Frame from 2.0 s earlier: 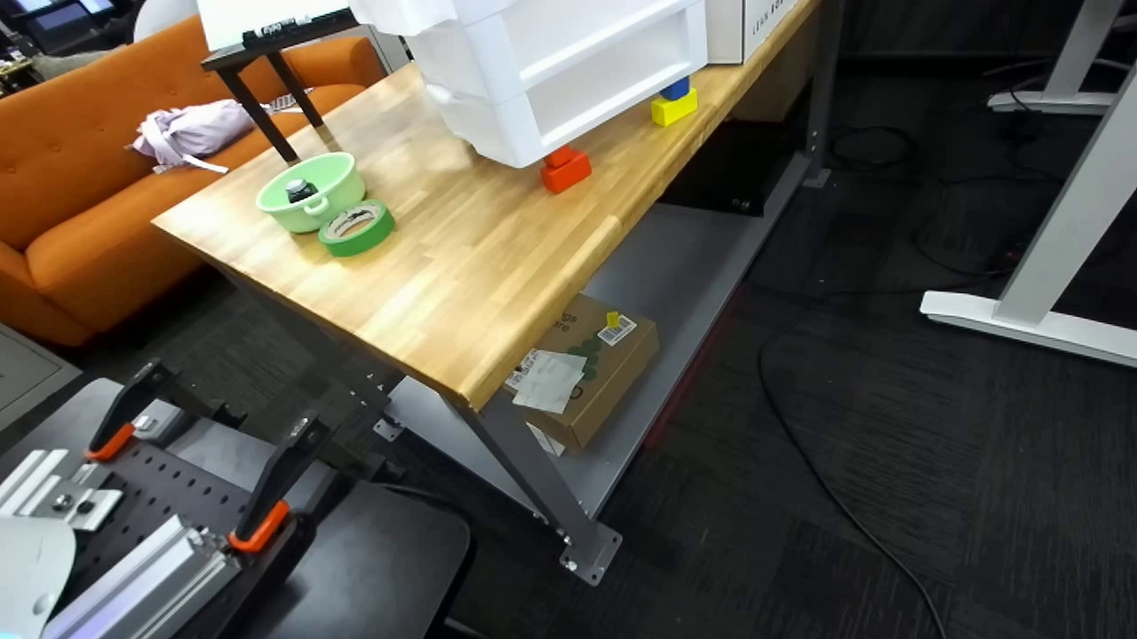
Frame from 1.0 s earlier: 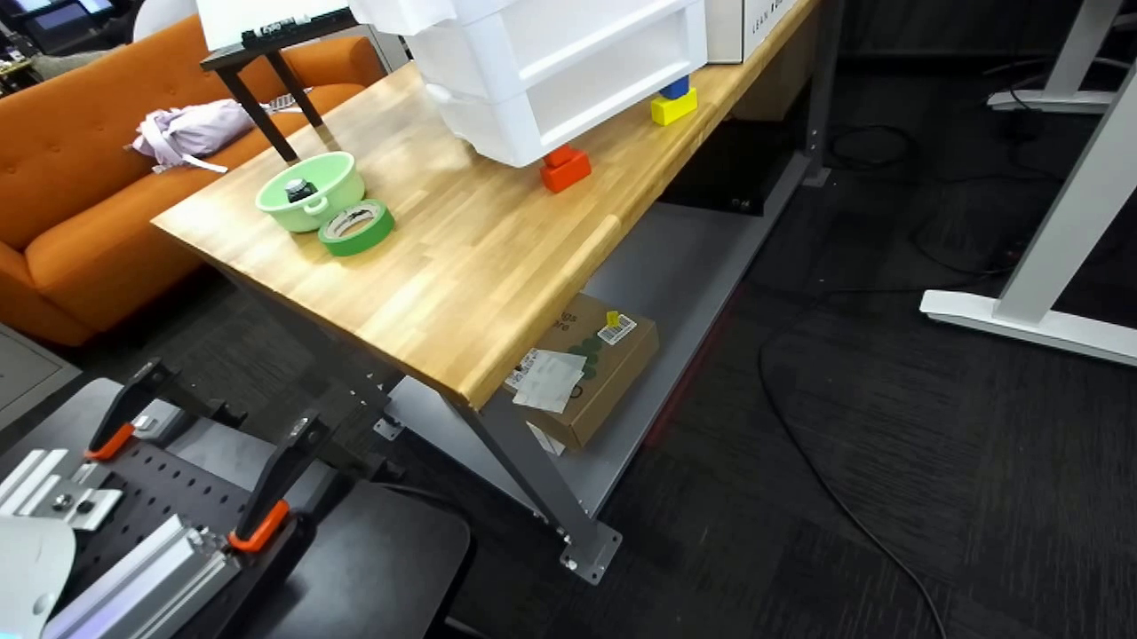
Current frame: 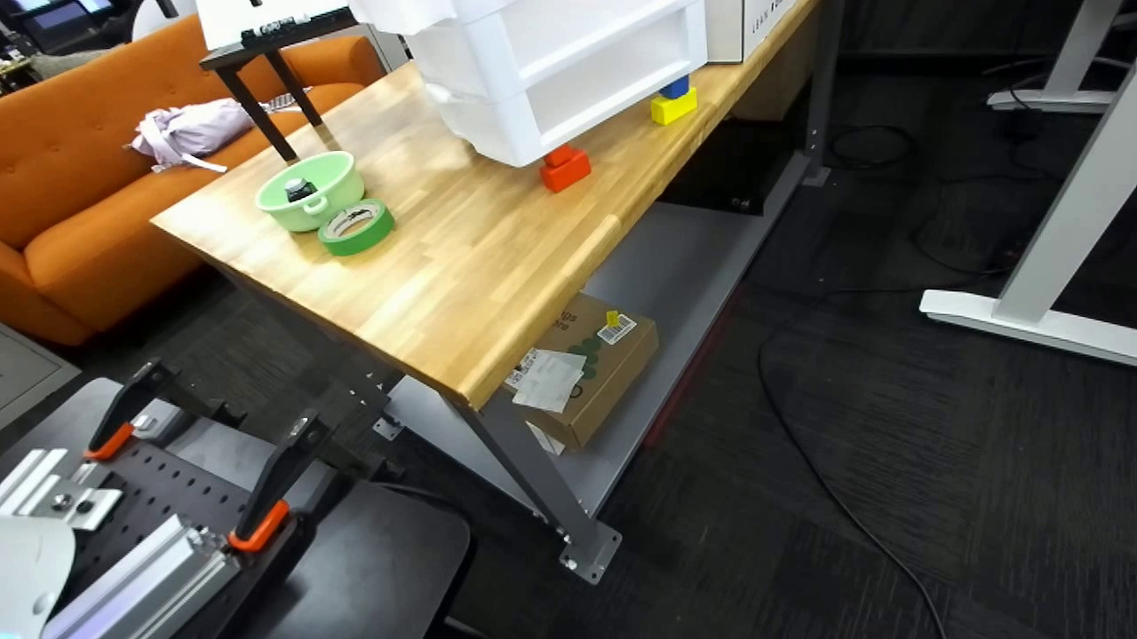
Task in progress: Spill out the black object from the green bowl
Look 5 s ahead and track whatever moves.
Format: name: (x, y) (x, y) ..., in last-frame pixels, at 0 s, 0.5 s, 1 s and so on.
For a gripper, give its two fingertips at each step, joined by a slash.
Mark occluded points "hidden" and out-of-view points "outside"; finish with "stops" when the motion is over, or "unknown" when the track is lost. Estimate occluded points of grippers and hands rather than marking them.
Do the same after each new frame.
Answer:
black two-finger gripper: (172, 16)/(258, 5) (187, 29)/(271, 20) (194, 34)/(278, 26) (213, 48)/(294, 42) (243, 71)/(320, 67) (256, 90)/(332, 86) (250, 103)/(326, 98) (241, 114)/(318, 110) (234, 117)/(312, 114) (238, 121)/(315, 117) (255, 138)/(329, 133)

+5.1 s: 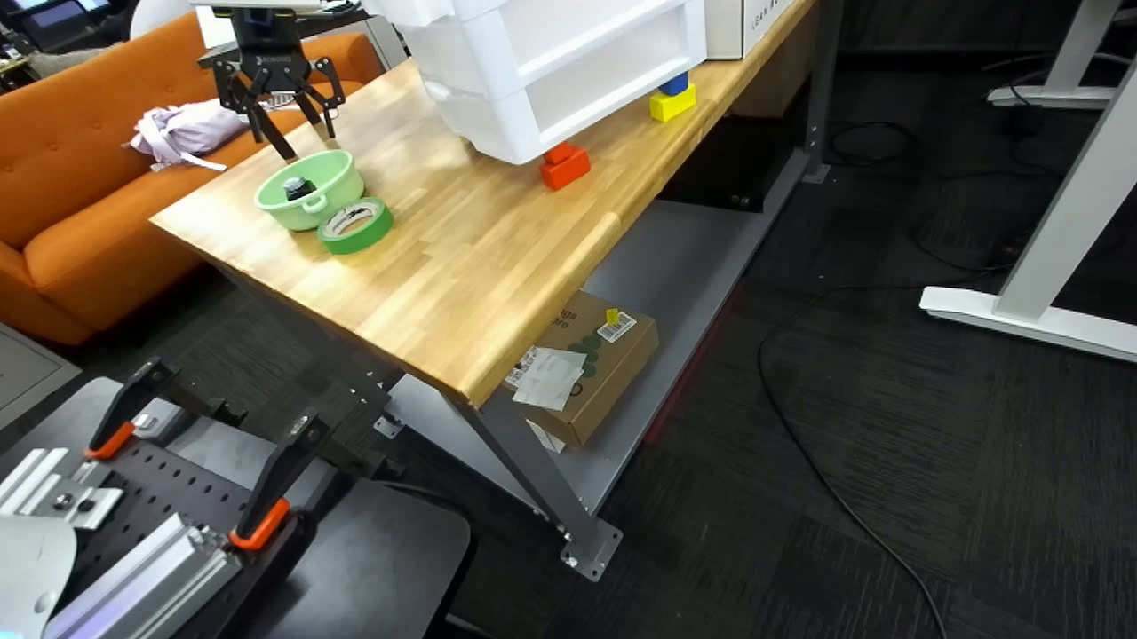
green bowl: (311, 192) (311, 192) (311, 192) (311, 192) (311, 192) (310, 192) (304, 194) (298, 196) (291, 192) (281, 183) (275, 174)
black two-finger gripper: (259, 142)/(332, 137) (268, 143)/(341, 137) (273, 139)/(345, 134) (279, 134)/(350, 129) (292, 138)/(361, 134) (303, 159)/(366, 156) (314, 166)/(358, 165) (325, 173)/(350, 174) (334, 178)/(345, 179) (333, 174)/(342, 175) (327, 166)/(336, 166)

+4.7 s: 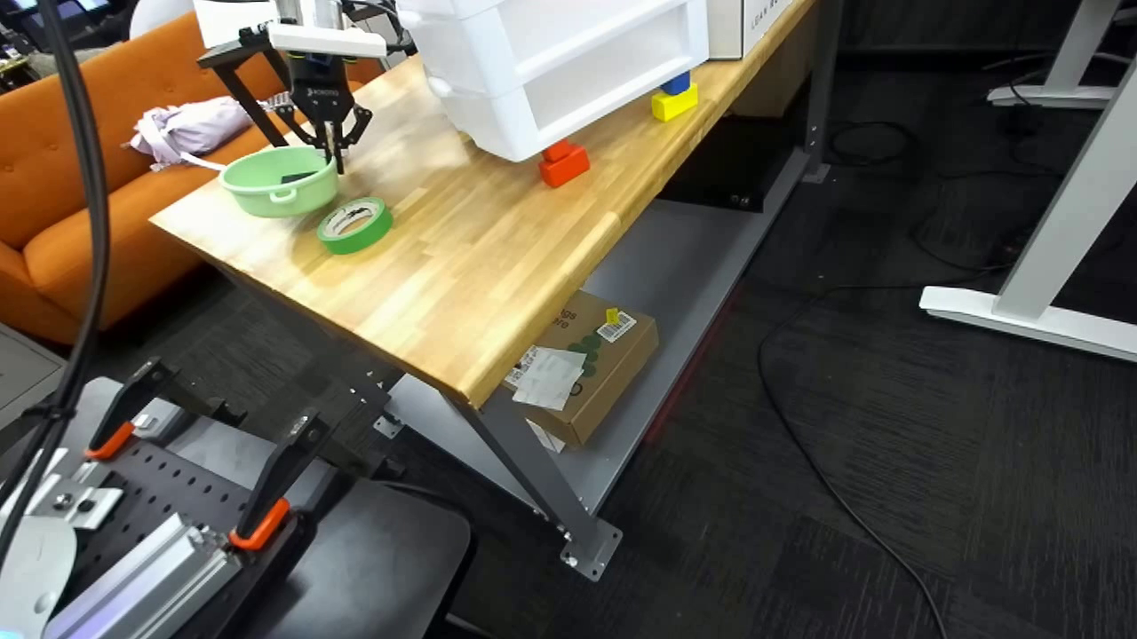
green bowl: (279, 181) (272, 171) (276, 173) (276, 180) (260, 185) (243, 188) (221, 177) (205, 162) stops
small black object: (297, 179) (288, 171) (290, 175) (289, 183) (272, 189) (254, 193) (230, 189) (215, 178) stops
black two-finger gripper: (332, 172)/(341, 172) (324, 162)/(333, 162) (323, 164)/(332, 166) (320, 173)/(328, 173) (304, 178)/(311, 178) (287, 182)/(294, 182) (266, 175)/(273, 175) (252, 162)/(259, 162) stops

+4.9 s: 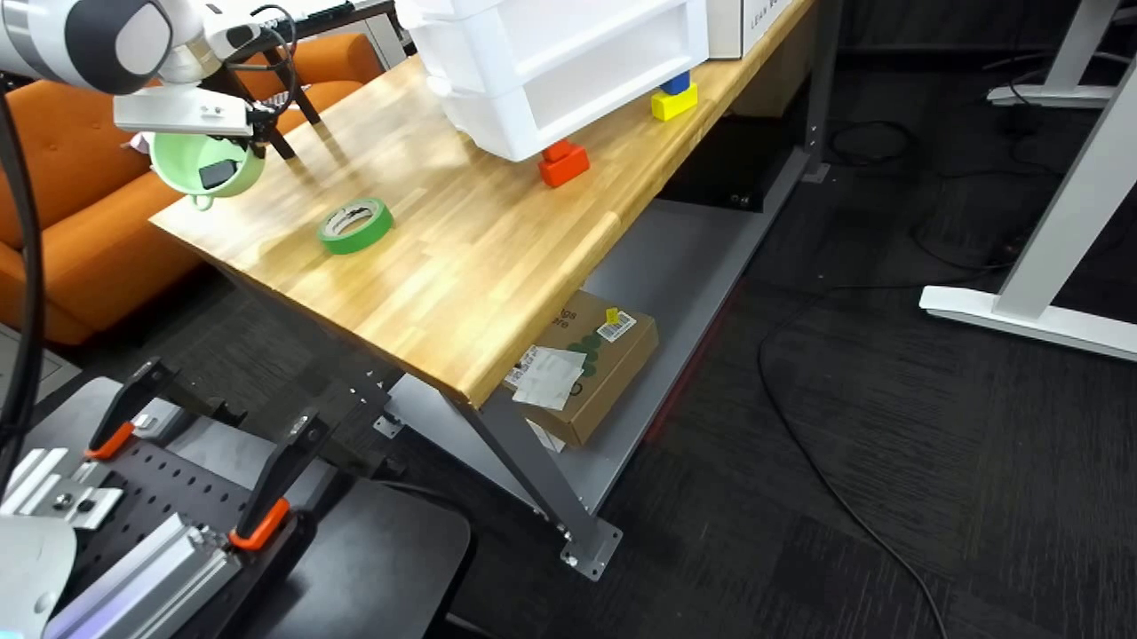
green bowl: (206, 156) (219, 155) (233, 153) (235, 165) (240, 153) (245, 136) (243, 133) (251, 132) (290, 137) (298, 172) (302, 186)
small black object: (219, 174) (228, 172) (238, 170) (232, 185) (235, 176) (240, 161) (238, 158) (243, 156) (277, 164) (281, 195) (282, 202)
black two-finger gripper: (254, 154)/(261, 154) (264, 155)/(271, 155) (273, 156)/(280, 156) (268, 175)/(275, 177) (272, 172)/(279, 175) (277, 161)/(282, 166) (275, 158)/(281, 163) (280, 158)/(285, 163) (307, 170)/(312, 177) (305, 208)/(308, 215) (300, 223)/(300, 230)

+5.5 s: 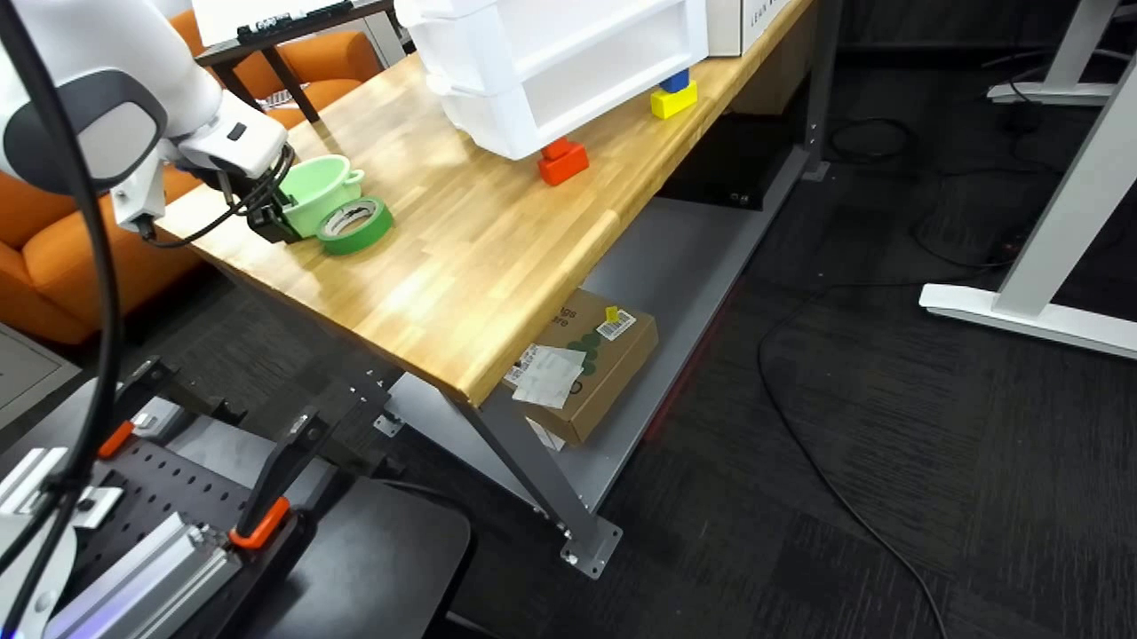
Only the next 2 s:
black two-finger gripper: (295, 231)/(293, 240) (286, 217)/(284, 226) (271, 198)/(266, 207) (259, 192)/(250, 201) (233, 193)/(224, 202)

